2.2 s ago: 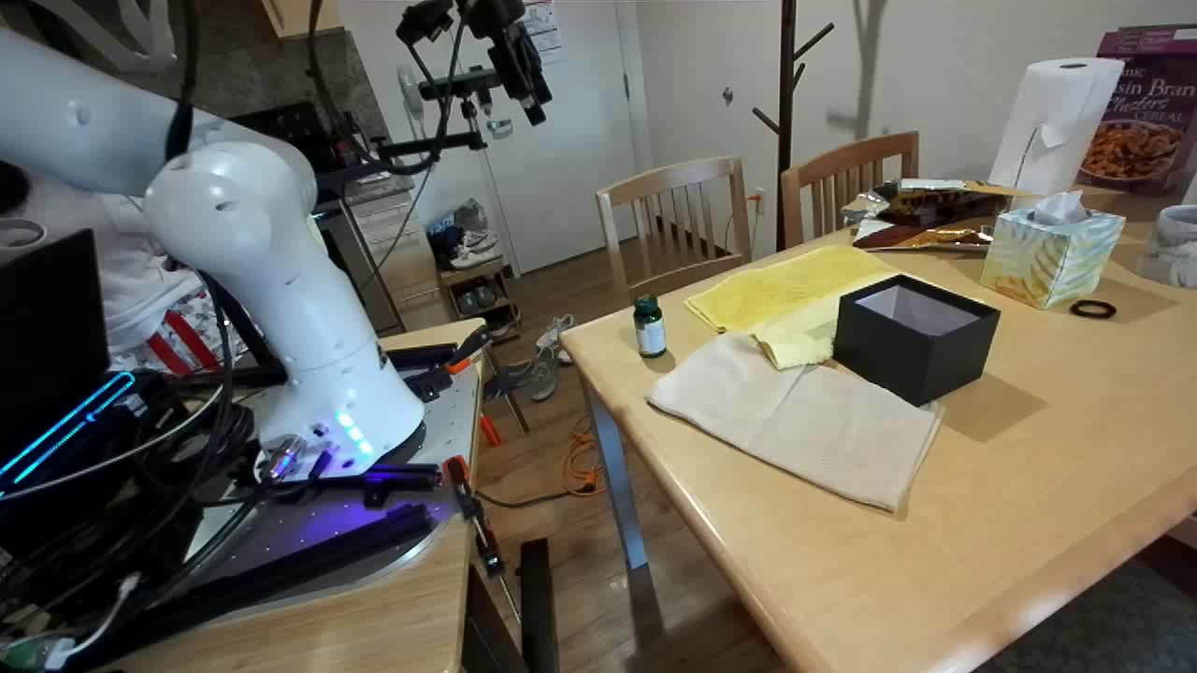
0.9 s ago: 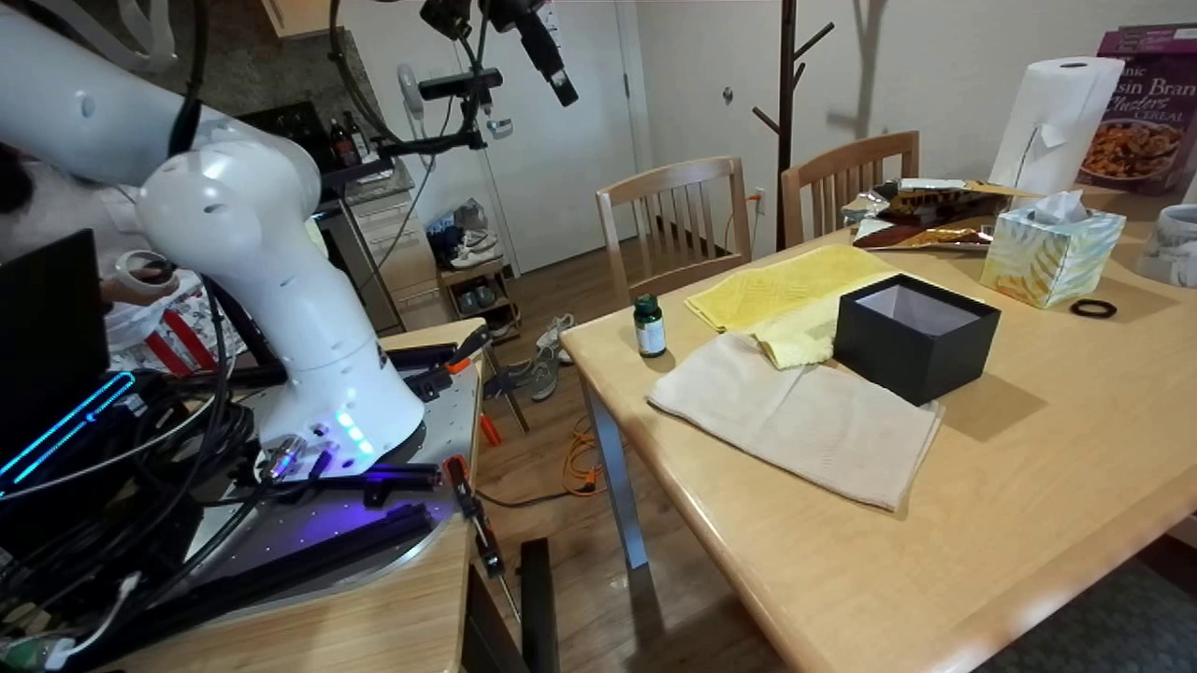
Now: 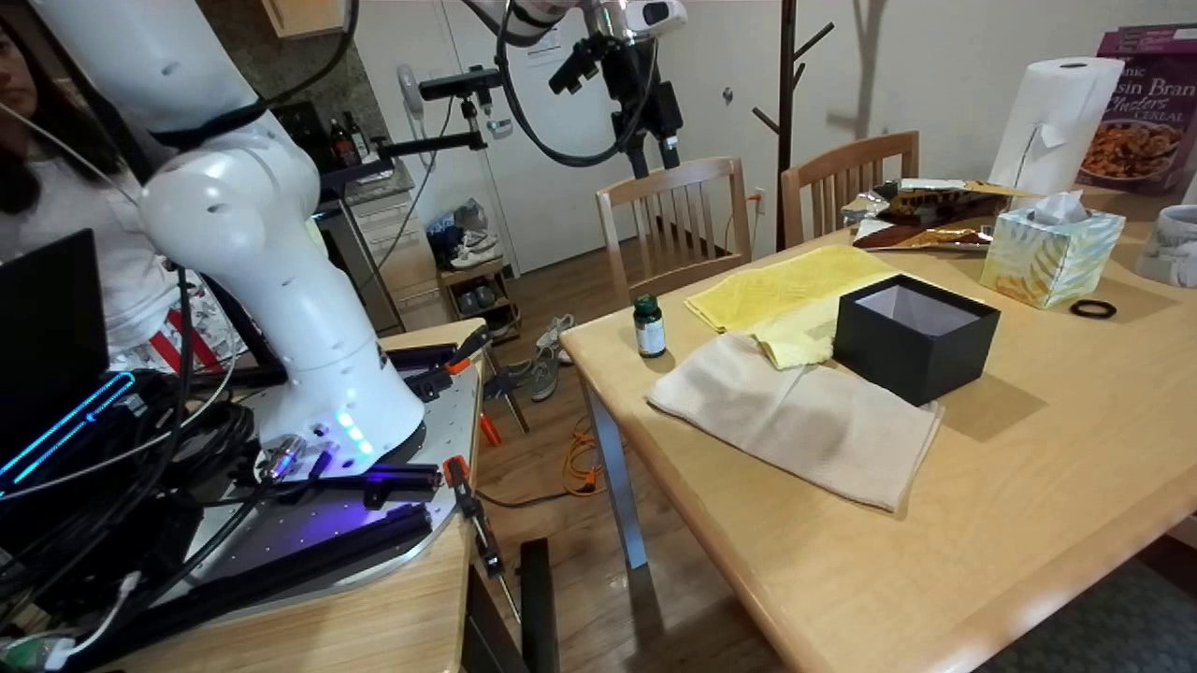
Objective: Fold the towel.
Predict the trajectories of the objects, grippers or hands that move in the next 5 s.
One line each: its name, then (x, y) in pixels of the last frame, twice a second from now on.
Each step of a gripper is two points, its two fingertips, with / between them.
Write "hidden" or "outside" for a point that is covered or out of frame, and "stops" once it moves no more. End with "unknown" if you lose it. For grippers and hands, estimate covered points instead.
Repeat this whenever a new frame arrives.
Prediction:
gripper: (672, 167)/(645, 177) (661, 170)/(635, 175) (676, 195)/(642, 184) (672, 212)/(629, 201) (671, 222)/(626, 213) (683, 228)/(634, 220) (723, 233)/(671, 232) (731, 255)/(681, 260) (727, 262)/(677, 266) (741, 285)/(693, 285) (734, 324)/(691, 324)

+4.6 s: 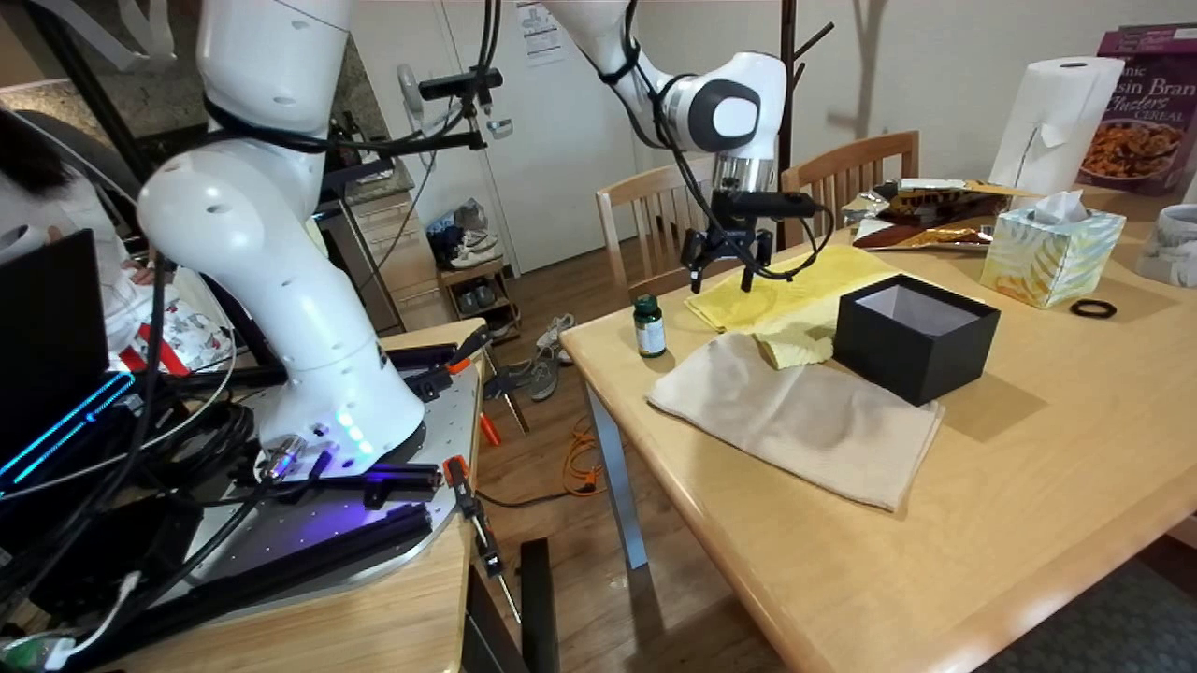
gripper: (743, 291)/(697, 292) (730, 333)/(688, 331) (725, 346)/(696, 344) (709, 344)/(698, 342) (717, 338)/(689, 335) (729, 306)/(687, 308) (730, 314)/(687, 316) (737, 304)/(692, 308) (734, 300)/(688, 304) (736, 312)/(690, 316) (740, 312)/(694, 317)

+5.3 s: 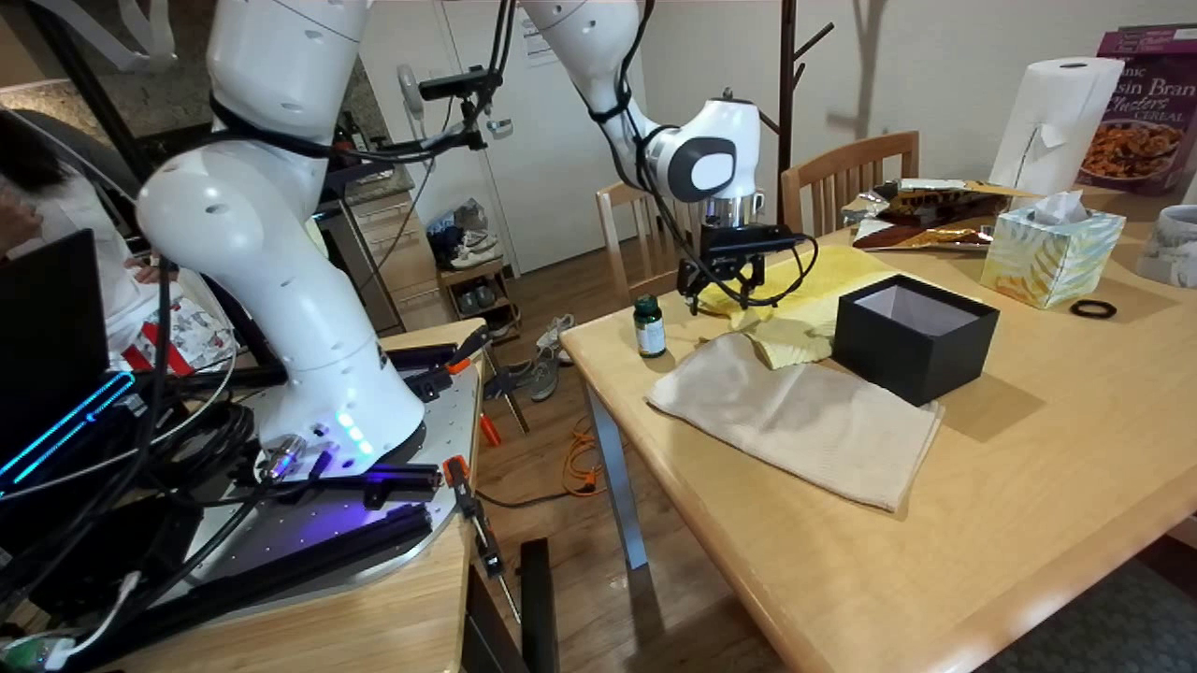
gripper: (741, 308)/(695, 314) (744, 295)/(698, 302) (741, 303)/(696, 309) (741, 310)/(695, 316) (732, 316)/(705, 320) (740, 313)/(697, 319) (743, 320)/(701, 325) (739, 322)/(719, 324) (737, 323)/(713, 325) (731, 325)/(722, 326) (724, 328)/(723, 328)

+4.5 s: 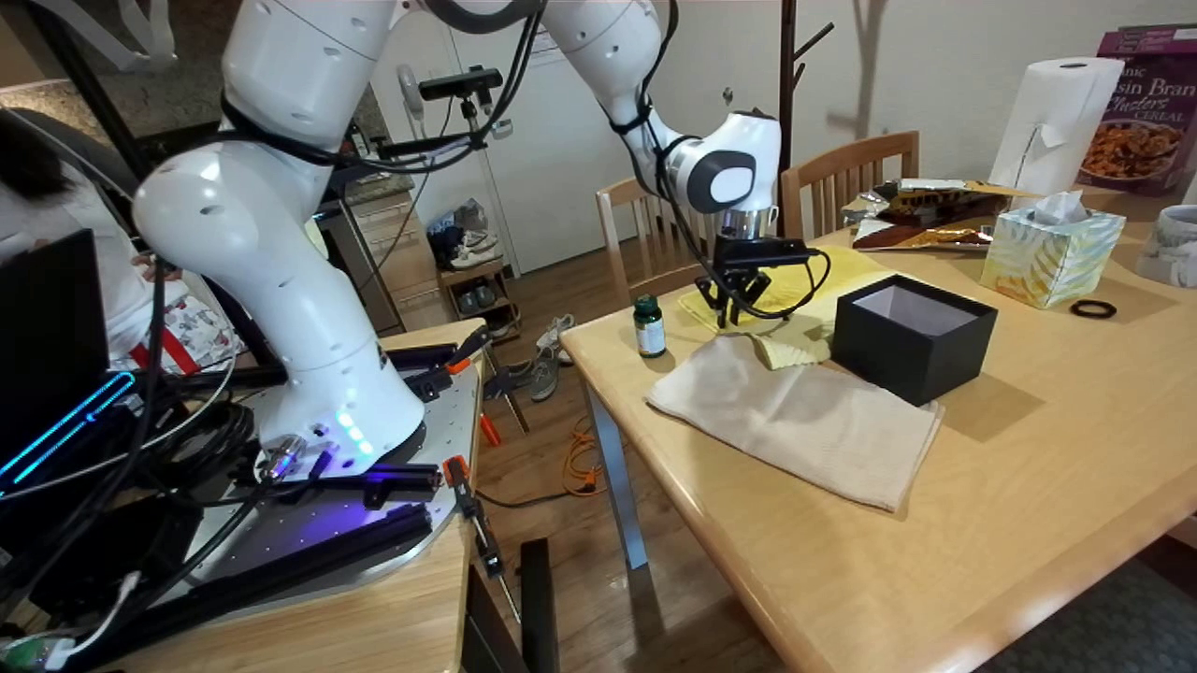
yellow towel: (789, 301) (780, 304) (770, 306) (760, 308) (745, 308) (725, 307) (707, 301) (705, 303) (721, 306) (740, 304) (747, 302)
gripper: (732, 325)/(721, 326) (725, 328)/(724, 328) (702, 329)/(700, 329) (698, 300)/(696, 300) (686, 284)/(684, 283) (664, 269)/(663, 268) (649, 243)/(648, 242) (645, 248)/(644, 246) (687, 253)/(686, 252) (723, 252)/(722, 251) (743, 248)/(742, 248)

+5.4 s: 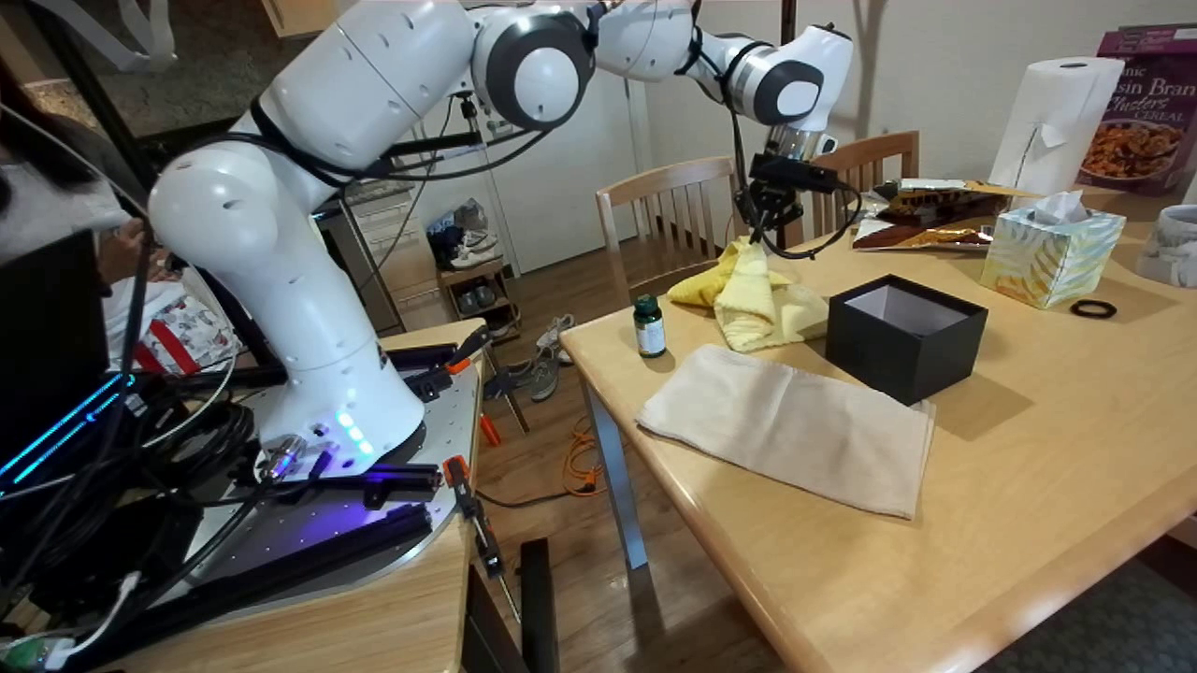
yellow towel: (750, 299) (758, 295) (762, 294) (761, 295) (761, 295) (762, 298) (763, 301) (761, 305) (753, 304) (736, 300) (700, 287)
gripper: (754, 246)/(753, 245) (767, 244)/(766, 243) (775, 243)/(773, 243) (774, 242)/(763, 241) (789, 238)/(756, 233) (826, 292)/(781, 283) (816, 299)/(784, 291) (799, 294)/(787, 291) (788, 289)/(780, 287) (764, 273)/(756, 269) (715, 242)/(708, 236)

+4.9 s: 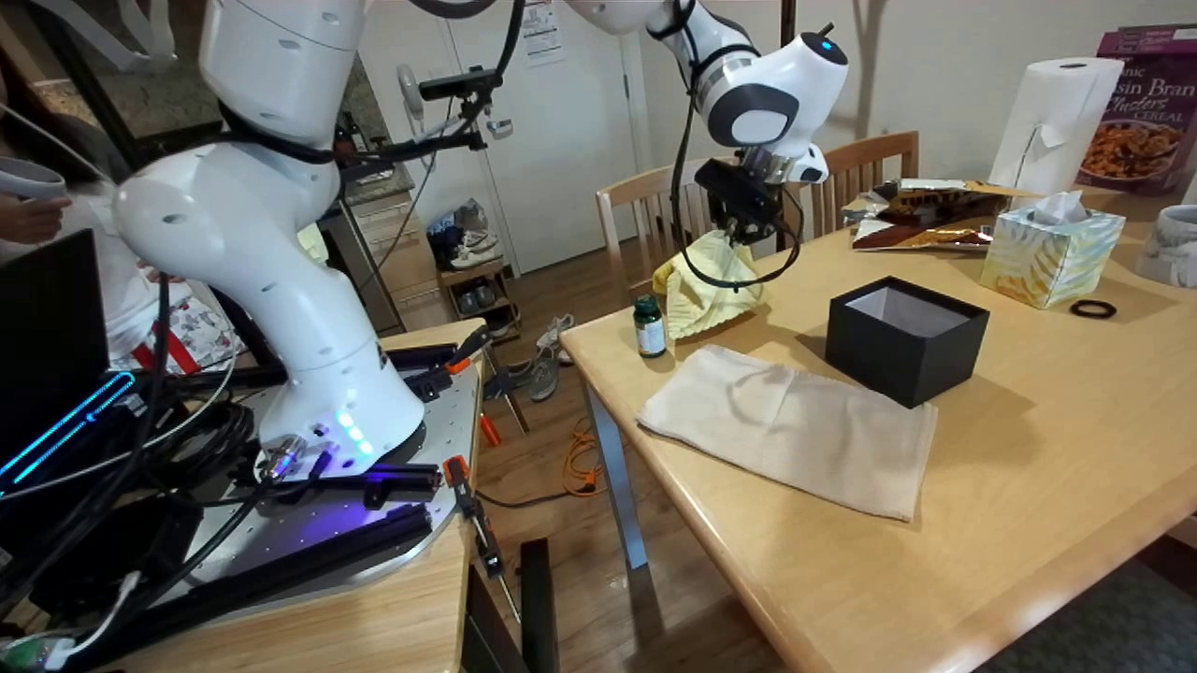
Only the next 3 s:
yellow towel: (707, 288) (682, 286) (678, 294) (684, 303) stops
gripper: (726, 252)/(720, 247) (697, 244)/(691, 237) (692, 257)/(687, 250) (710, 264)/(698, 249) (747, 270)/(718, 240) (776, 269)/(739, 242) (772, 263)/(738, 234)

